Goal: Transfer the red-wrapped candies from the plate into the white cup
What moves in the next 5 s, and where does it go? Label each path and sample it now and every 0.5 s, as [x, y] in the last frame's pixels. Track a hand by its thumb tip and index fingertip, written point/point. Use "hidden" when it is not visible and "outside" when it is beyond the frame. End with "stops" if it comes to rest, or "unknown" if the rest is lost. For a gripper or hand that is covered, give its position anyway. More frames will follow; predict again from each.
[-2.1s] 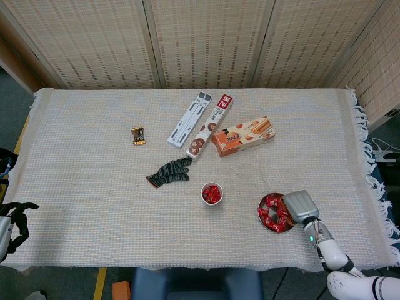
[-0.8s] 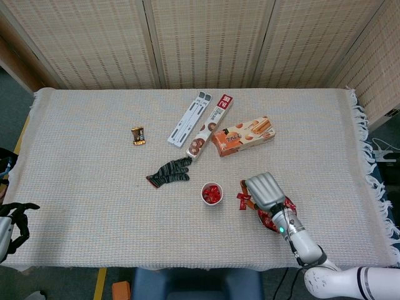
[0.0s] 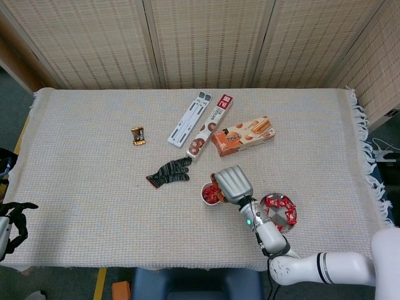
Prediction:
right robot hand: [218, 195]/[216, 187] [217, 191]/[215, 184] [216, 191]/[211, 180] [239, 199]/[233, 183] [266, 212]/[259, 196] [272, 218]/[266, 204] [271, 218]/[266, 206] [271, 218]/[266, 206] [271, 215]/[267, 206] [270, 213]/[267, 205] [267, 214]/[263, 205]

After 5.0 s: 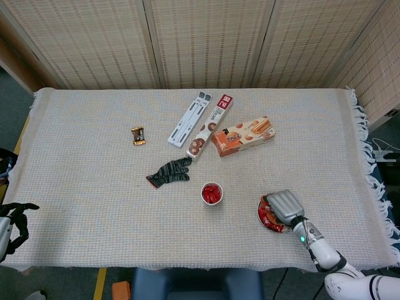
red-wrapped candy: [264, 212] [264, 211] [266, 205] [234, 195] [212, 191] [206, 194] stops
right robot hand: [267, 214]/[263, 205] [267, 215]/[262, 206] [267, 210]/[265, 203] [237, 201]/[234, 194] [215, 197]/[211, 190] [209, 198]/[203, 185] [235, 202]/[227, 187] [266, 206]/[260, 194] [278, 209]/[274, 198] [278, 210]/[275, 200] [273, 210]/[269, 198]

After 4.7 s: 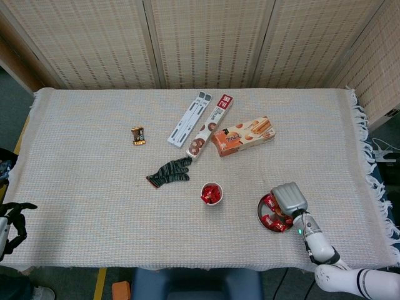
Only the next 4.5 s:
red-wrapped candy: [270, 202] [267, 202] [268, 202] [268, 201] hidden hidden [212, 189] [209, 187] [210, 189] [210, 191]
right robot hand: [277, 209]/[274, 200] [271, 210]/[266, 196] [270, 211]/[268, 203] [259, 207]/[260, 201] [229, 200]/[230, 194] [221, 194]/[222, 189] [212, 196]/[212, 189] [208, 193]/[208, 186] [208, 194]/[204, 183] [208, 194]/[203, 182]

